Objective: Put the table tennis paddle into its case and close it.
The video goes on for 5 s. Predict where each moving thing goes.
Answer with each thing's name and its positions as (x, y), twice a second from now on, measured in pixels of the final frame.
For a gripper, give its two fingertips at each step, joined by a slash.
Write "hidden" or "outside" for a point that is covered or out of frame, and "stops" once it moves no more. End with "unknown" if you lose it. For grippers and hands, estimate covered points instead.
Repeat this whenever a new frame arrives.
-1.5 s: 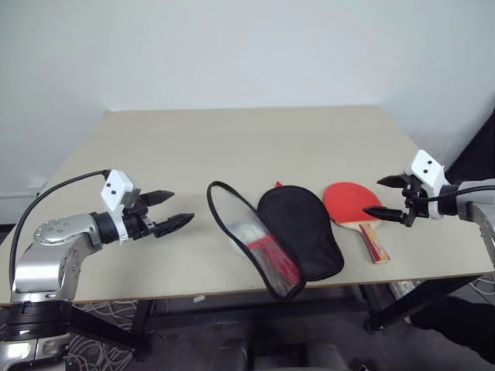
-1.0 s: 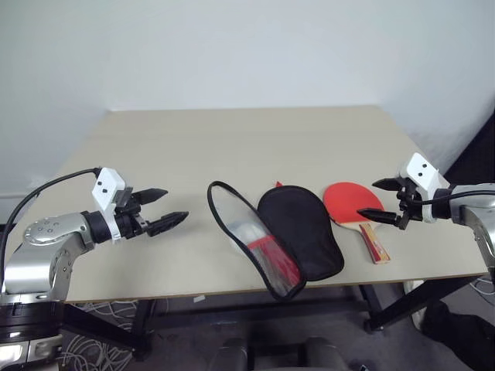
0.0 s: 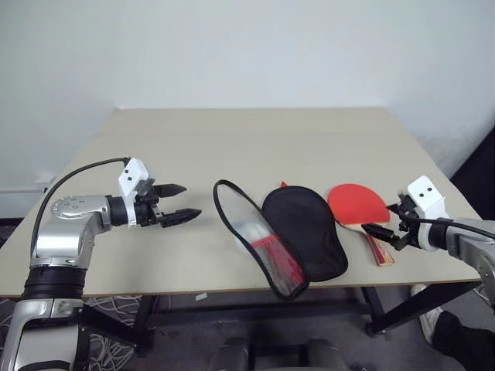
red table tennis paddle: (361, 216) (364, 216) (366, 216) (367, 210) (331, 214) (295, 219) (290, 221) (295, 219) (295, 220) (297, 221) (301, 222)
red and black paddle case: (283, 237) (283, 237) (283, 237) (282, 238) (279, 238) (275, 239) (275, 239) (278, 237) (277, 237) (281, 236) (298, 229)
left gripper: (187, 189)/(202, 211) (198, 182)/(210, 209) (209, 176)/(217, 206) (210, 177)/(218, 207) (212, 178)/(220, 207) (214, 179)/(223, 207) (214, 179)/(223, 208) (214, 179)/(223, 208) (210, 183)/(218, 209) (205, 197)/(209, 210) (259, 194)/(259, 198)
right gripper: (386, 207)/(360, 226) (385, 217)/(365, 230) (384, 227)/(369, 234) (380, 226)/(369, 231) (347, 231)/(335, 236) (313, 237)/(302, 242) (310, 240)/(299, 245) (315, 230)/(301, 239) (331, 197)/(308, 218) (377, 173)/(349, 185) (379, 170)/(351, 184)

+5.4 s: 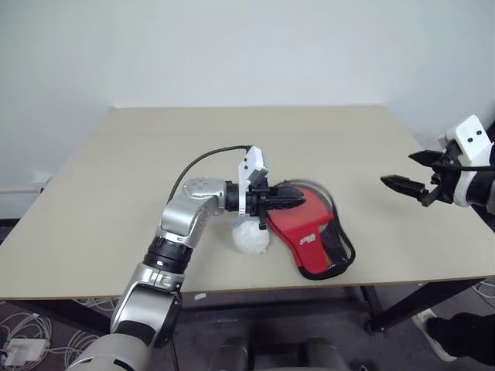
red table tennis paddle: (304, 222) (304, 222) (304, 222) (304, 222) (307, 222) (307, 222) (307, 223) (304, 238) (303, 250) stops
red and black paddle case: (309, 229) (309, 229) (309, 230) (309, 230) (312, 230) (312, 230) (310, 233) (306, 248) (306, 260) stops
fluffy pom-pom zipper pull: (251, 235) (252, 233) (253, 232) (254, 231) (259, 228) (258, 227) (254, 228) (250, 237) (249, 240) (250, 241) (248, 232)
left gripper: (305, 195)/(306, 200) (306, 224)/(307, 229) (307, 254)/(307, 258) (314, 272)/(314, 276) (322, 265)/(322, 269) (315, 260)/(315, 264) (301, 262)/(301, 266) (290, 280)/(289, 284) (287, 293)/(285, 297) (272, 296)/(271, 299) (273, 257)/(272, 260)
right gripper: (408, 156)/(380, 179) (389, 169)/(367, 195) (371, 182)/(354, 212) (359, 188)/(345, 221) (357, 187)/(342, 219) (355, 187)/(341, 219) (353, 185)/(339, 219) (350, 188)/(335, 221) (346, 191)/(331, 223) (345, 190)/(330, 223) (338, 188)/(324, 220)

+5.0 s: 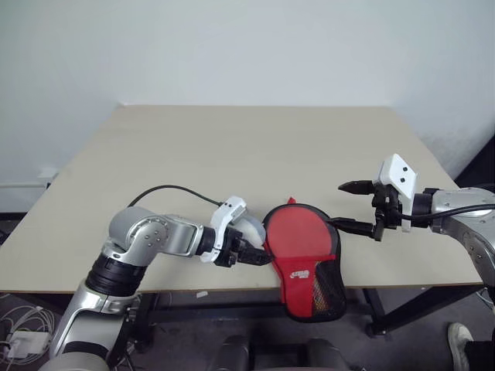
fluffy pom-pom zipper pull: (248, 232) (247, 214) (248, 210) (248, 209) (248, 209) (247, 210) (242, 211) (241, 213) (241, 214) (241, 215) (242, 211)
left gripper: (273, 257)/(272, 260) (269, 232)/(268, 235) (281, 191)/(292, 207) (297, 200)/(306, 215) (302, 234)/(305, 240) (301, 253)/(300, 256) (299, 257)/(299, 260) (299, 258)/(299, 261) (300, 257)/(299, 260) (300, 257)/(299, 260) (295, 241)/(295, 244)
right gripper: (338, 188)/(324, 220) (333, 185)/(320, 218) (330, 186)/(318, 219) (329, 175)/(315, 206) (329, 157)/(312, 184) (296, 156)/(279, 177) (266, 176)/(249, 194) (253, 192)/(238, 207) (251, 197)/(240, 209) (249, 203)/(243, 212) (249, 201)/(245, 206)

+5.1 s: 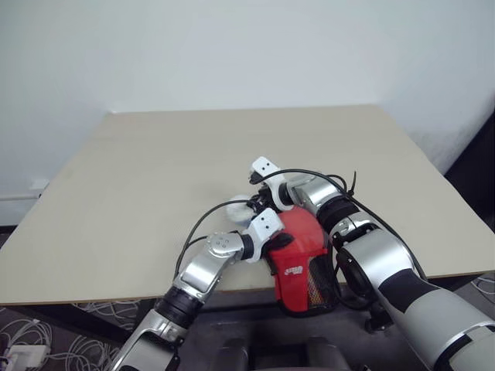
fluffy pom-pom zipper pull: (242, 210) (247, 204) (264, 188) (294, 177) (323, 172) (341, 194) (360, 216) (358, 221) (360, 229) (360, 237) (358, 235)
right gripper: (249, 201)/(246, 205) (254, 196)/(251, 199) (267, 184)/(264, 190) (293, 176)/(290, 181) (326, 170)/(323, 175) (349, 187)/(346, 192) (371, 209)/(369, 213) (374, 191)/(367, 203) (363, 201)/(356, 215) (366, 219)/(361, 234) (365, 224)/(360, 236)

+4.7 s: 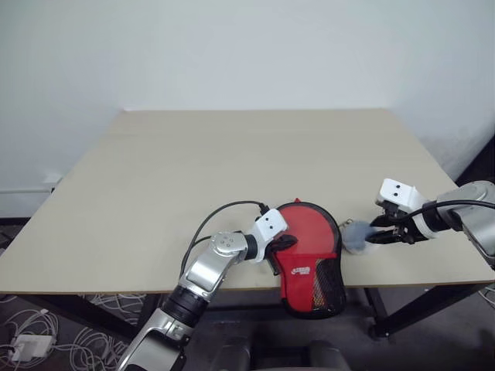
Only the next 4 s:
fluffy pom-pom zipper pull: (360, 237) (356, 233) (351, 229) (352, 232) (361, 243) (370, 259) (373, 300) (377, 341) (376, 359)
right gripper: (370, 224)/(364, 239) (362, 223)/(358, 234) (354, 222)/(351, 229) (355, 226)/(353, 231) (366, 235)/(364, 241) (376, 251)/(374, 258) (382, 294)/(380, 301) (388, 337)/(386, 344) (389, 356)/(387, 363)

